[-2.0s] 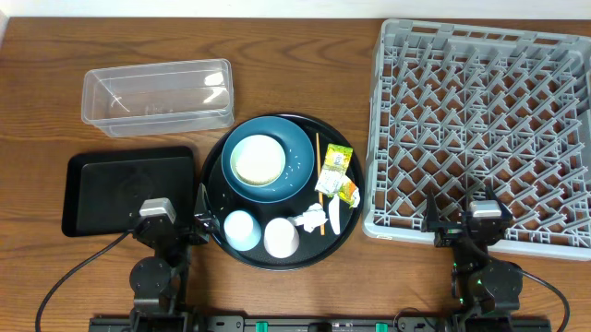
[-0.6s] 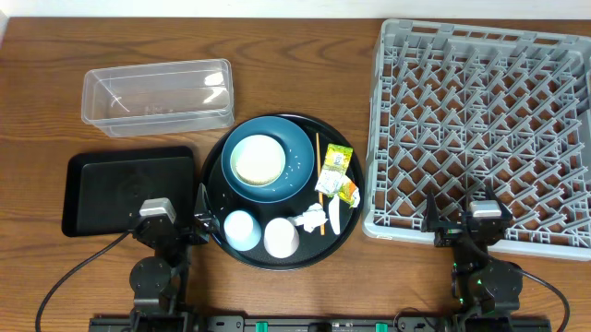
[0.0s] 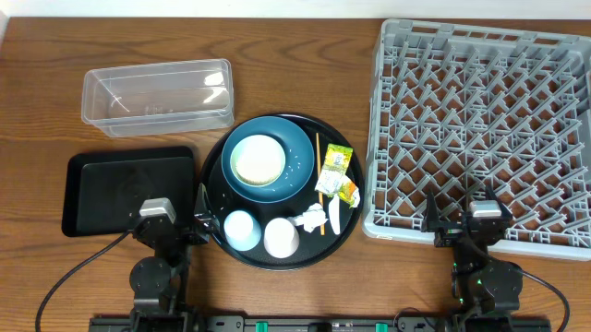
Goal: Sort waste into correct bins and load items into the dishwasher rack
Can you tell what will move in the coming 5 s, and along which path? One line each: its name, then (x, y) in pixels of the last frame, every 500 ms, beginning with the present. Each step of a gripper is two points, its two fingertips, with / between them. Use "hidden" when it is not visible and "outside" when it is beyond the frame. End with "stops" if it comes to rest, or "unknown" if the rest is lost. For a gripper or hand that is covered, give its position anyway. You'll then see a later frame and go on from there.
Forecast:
pale green bowl: (258, 160) (258, 160) (258, 160) (258, 160) (258, 160) (258, 160) (258, 160) (258, 160) hidden hidden (151, 168)
white rice: (259, 160) (259, 160) (259, 160) (259, 160) (259, 160) hidden hidden hidden hidden hidden (151, 179)
robot's left gripper: (156, 193)/(201, 187) (156, 193)/(201, 187) (161, 198)/(203, 188) (155, 185)/(199, 170) (169, 192)/(214, 177) (218, 151)/(262, 147) (266, 159)/(308, 167) (277, 171)/(287, 173) (283, 162)/(284, 162) (255, 152)/(257, 152) (189, 151)/(190, 150)
robot's right gripper: (430, 189)/(483, 187) (430, 189)/(483, 187) (430, 191)/(482, 190) (434, 192)/(486, 192) (420, 189)/(469, 187) (414, 192)/(461, 189) (413, 192)/(460, 191) stops

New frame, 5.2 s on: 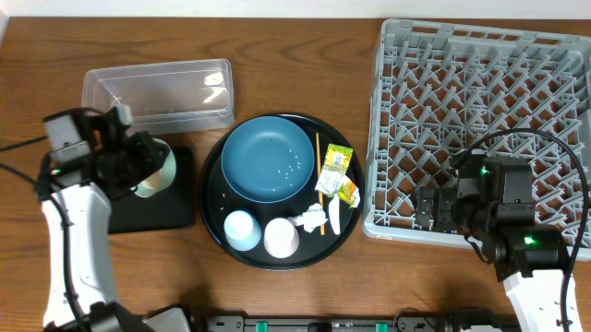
pale green bowl: (151, 168) (151, 169) (153, 166) (153, 166) (153, 166) (153, 166) (152, 165) (158, 162) (189, 145) (261, 145) (300, 148)
white rice: (151, 179) (147, 185) (151, 191) stops
robot's left gripper: (168, 149)/(168, 148) (152, 149)/(152, 148) (146, 149)/(146, 149) (146, 149)/(145, 148) (147, 151)/(147, 150) (149, 151)/(149, 150) (146, 147)/(145, 147) (150, 147)/(150, 146) (210, 136)/(211, 136) (310, 180)/(311, 180) (307, 164)/(308, 164)

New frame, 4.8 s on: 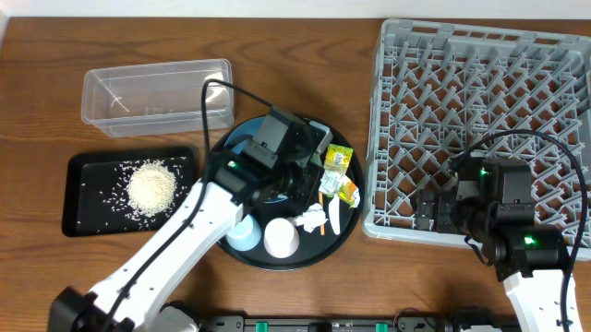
pale green bowl: (305, 146) (293, 152) (282, 159) (277, 161) (276, 161) (276, 163) (275, 164) (311, 123) (464, 52) hidden hidden
robot's left gripper: (317, 176)/(317, 176) (303, 167)/(304, 168) (261, 160)/(292, 166) (136, 189)/(174, 166) (119, 203)/(155, 171) stops
robot's right gripper: (413, 199)/(460, 199) (412, 200)/(458, 200) (412, 187)/(459, 186) (341, 150)/(380, 135) (284, 159)/(310, 145) (285, 161)/(304, 153) (292, 159)/(292, 159) (336, 104)/(336, 104) (538, 57)/(538, 57) outside outside

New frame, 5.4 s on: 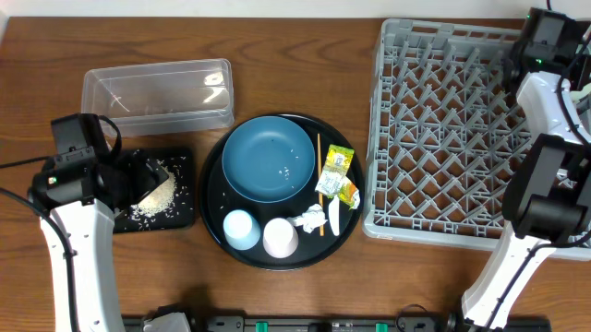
pale green bowl: (580, 78) (566, 71) (561, 66) (567, 66) hidden hidden (556, 101) hidden hidden (546, 105) (546, 105)
robot's left gripper: (120, 206)/(156, 174) (120, 206)/(156, 174) (120, 206)/(156, 174) (120, 206)/(156, 174) (120, 205)/(156, 173) (120, 204)/(155, 172) (120, 204)/(155, 172) (120, 204)/(156, 172) (128, 192)/(163, 164) (257, 141)/(296, 140) (296, 164)/(330, 170)
robot's right gripper: outside (582, 71)/(582, 71) (568, 68)/(568, 68) outside outside outside (537, 94)/(569, 87) (500, 95)/(547, 90) (402, 115)/(438, 115) (402, 129)/(441, 133) (402, 131)/(441, 135)

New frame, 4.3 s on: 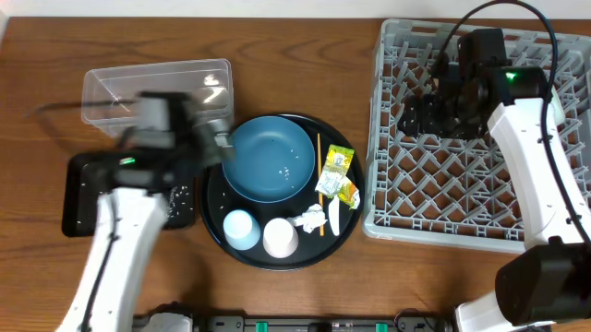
blue plate: (268, 160) (268, 160) (267, 159) (265, 157) (248, 154) (209, 150) (159, 169) (139, 158) (139, 147) (139, 144) (188, 127)
robot's left gripper: (199, 146)/(240, 134) (297, 157)/(334, 163) (300, 169)/(317, 172) (307, 162)/(308, 162) (302, 160)/(303, 160) (251, 144)/(252, 144) (182, 140)/(183, 140) (129, 126)/(128, 125) (130, 123)/(129, 123) (131, 125)/(131, 124) (183, 111)/(184, 111)
robot's right gripper: (401, 127)/(439, 130) (402, 130)/(441, 134) (402, 132)/(441, 136) (403, 133)/(441, 137) (403, 135)/(442, 139) (403, 136)/(442, 141) (405, 138)/(444, 142) stops

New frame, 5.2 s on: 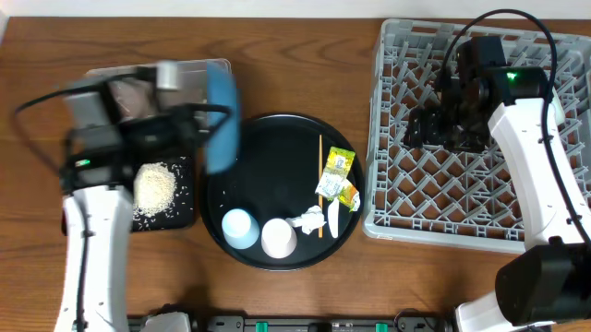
blue plate: (221, 118) (266, 144) (279, 155) (286, 161) (286, 161) (283, 161) (288, 124) (452, 67) (547, 39) (537, 55) hidden
robot's left gripper: (240, 113)/(241, 113) (306, 140)/(307, 140) (302, 145)/(320, 148) (212, 158)/(239, 153) (150, 188)/(176, 171) stops
robot's right gripper: (406, 141)/(446, 145) (407, 142)/(447, 146) (407, 142)/(447, 146) (361, 112)/(399, 107) (310, 143)/(341, 133) (323, 152)/(323, 152) (336, 108)/(336, 108) (521, 44)/(521, 44) outside (564, 64)/(564, 64) (534, 64)/(540, 64)

